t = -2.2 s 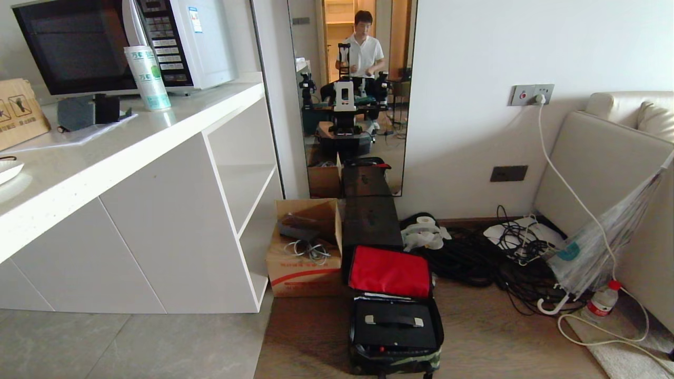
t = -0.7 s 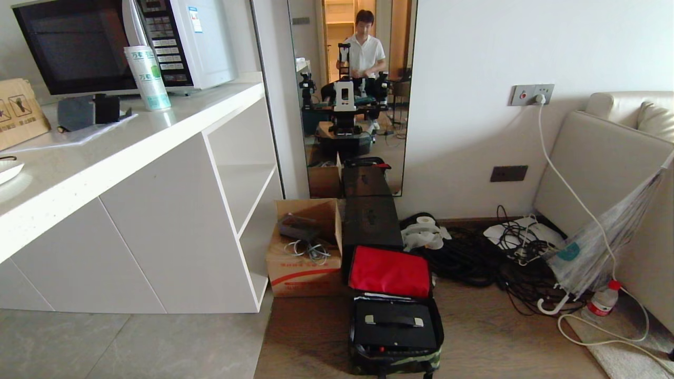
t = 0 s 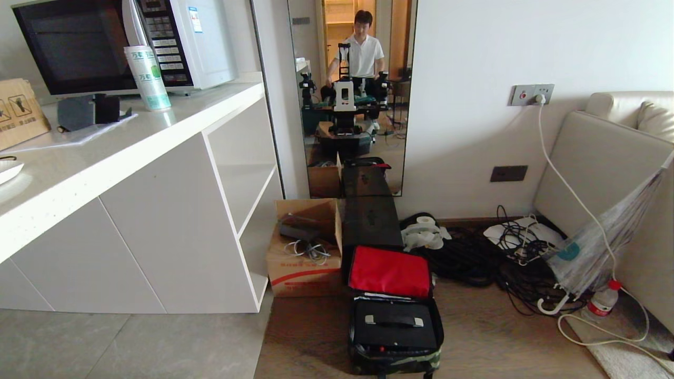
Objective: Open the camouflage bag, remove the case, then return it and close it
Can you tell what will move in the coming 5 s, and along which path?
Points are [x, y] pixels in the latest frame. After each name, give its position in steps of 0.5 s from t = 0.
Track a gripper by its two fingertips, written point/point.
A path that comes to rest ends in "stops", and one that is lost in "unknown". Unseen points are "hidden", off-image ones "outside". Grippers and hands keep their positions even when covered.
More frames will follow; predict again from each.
camouflage bag with red lining: [394, 311] [394, 309] [394, 303] [395, 286] [397, 270] [398, 254] [400, 238] [403, 222] [407, 207] [412, 191] [417, 179]
black case with handle: [395, 326] [395, 325] [395, 319] [395, 305] [396, 290] [398, 276] [400, 263] [403, 251] [406, 238] [410, 226] [414, 217]

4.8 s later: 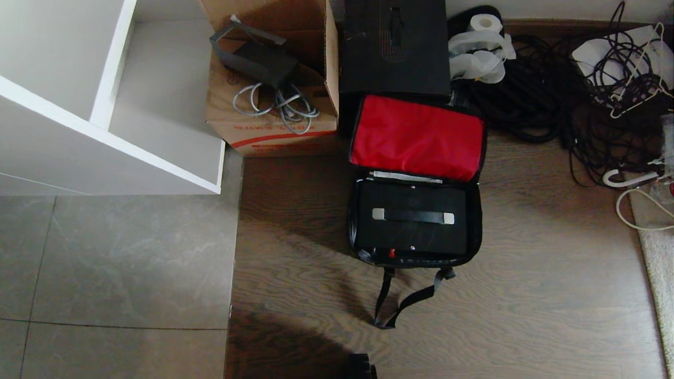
camouflage bag with red lining: [416, 181] [419, 175] [422, 169] stops
robot's right gripper: outside outside outside outside outside [644, 334]/[645, 334] [485, 248]/[493, 245] [422, 243]/[443, 220] [436, 213]/[464, 178] [417, 224]/[446, 184] [417, 240]/[442, 200]

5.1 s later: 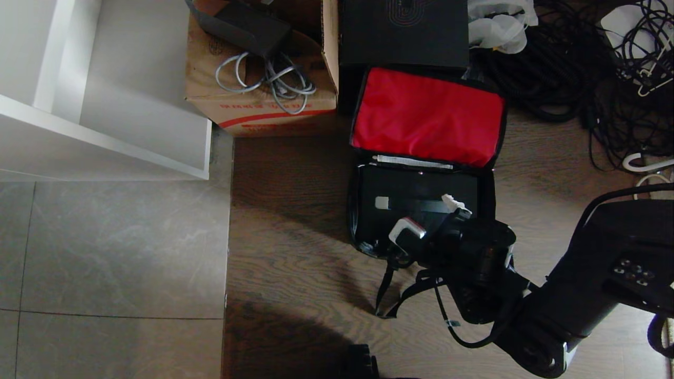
robot's right gripper: [416, 240]/[441, 200] [423, 222]/[448, 184] [426, 222]/[449, 186] [424, 208]/[450, 173] [426, 208]/[452, 174] [433, 218]/[463, 182] [443, 225]/[481, 184] [454, 275]/[482, 242] [446, 270]/[467, 243] [455, 263]/[474, 233] [463, 261]/[481, 228]

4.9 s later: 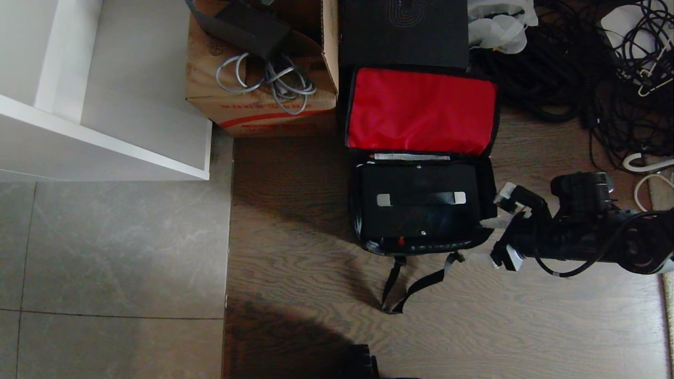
robot's right gripper: [460, 259]/[479, 227] [464, 263]/[482, 230] [465, 276]/[480, 240] [462, 284]/[475, 247] [460, 270]/[466, 253] [459, 270]/[460, 269] [436, 287]/[437, 286] [449, 267]/[453, 259] [457, 273]/[467, 241] [466, 286]/[476, 243] [464, 288]/[474, 242]

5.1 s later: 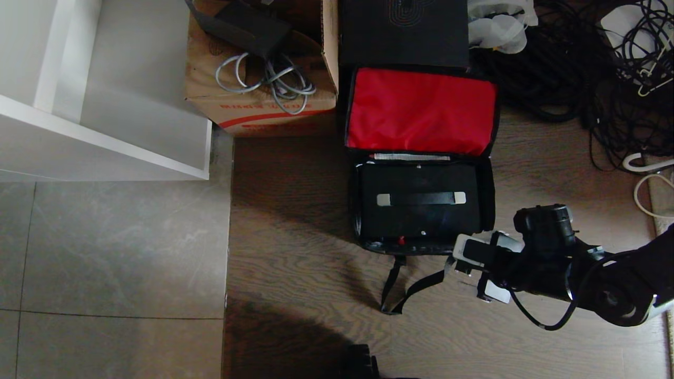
camouflage bag with red lining: [421, 162] [421, 162] [421, 162] [421, 162] [421, 162] [422, 163] [428, 168] [430, 175] [425, 189] [419, 201] [418, 202]
black case with handle: [420, 202] [420, 202] [420, 202] [420, 202] [420, 202] [420, 202] [418, 204] [415, 207] [411, 221] [409, 233] [409, 233]
robot's right gripper: [461, 291]/[471, 245] [451, 290]/[463, 245] [449, 285]/[463, 242] [444, 286]/[460, 244] [446, 273]/[454, 251] [450, 261]/[451, 260] [443, 279]/[443, 278] [425, 287]/[426, 286] [429, 302]/[432, 297] [419, 317]/[436, 288] [422, 303]/[447, 266]

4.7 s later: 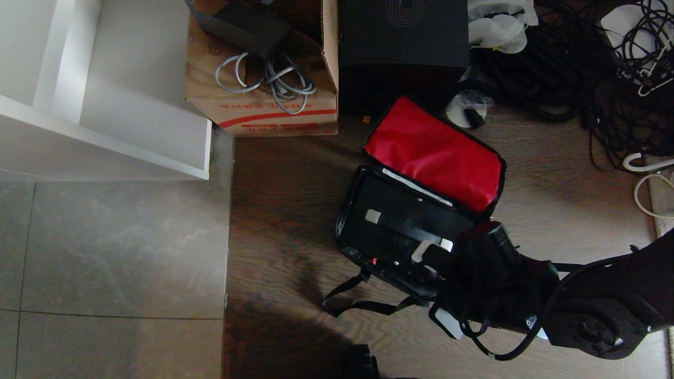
camouflage bag with red lining: [418, 202] [418, 202] [417, 203] [416, 208] [415, 211] [415, 212] [415, 212] [415, 212] [415, 213] [416, 215] [424, 215]
robot's right gripper: [418, 315]/[439, 281] [432, 291]/[461, 255] [462, 269]/[497, 242] [461, 247]/[503, 242] [471, 234]/[515, 236] [475, 231]/[519, 234] [477, 232]/[521, 234] [477, 231]/[521, 232] [478, 228]/[512, 229] [493, 228]/[494, 228] [504, 224]/[506, 224]

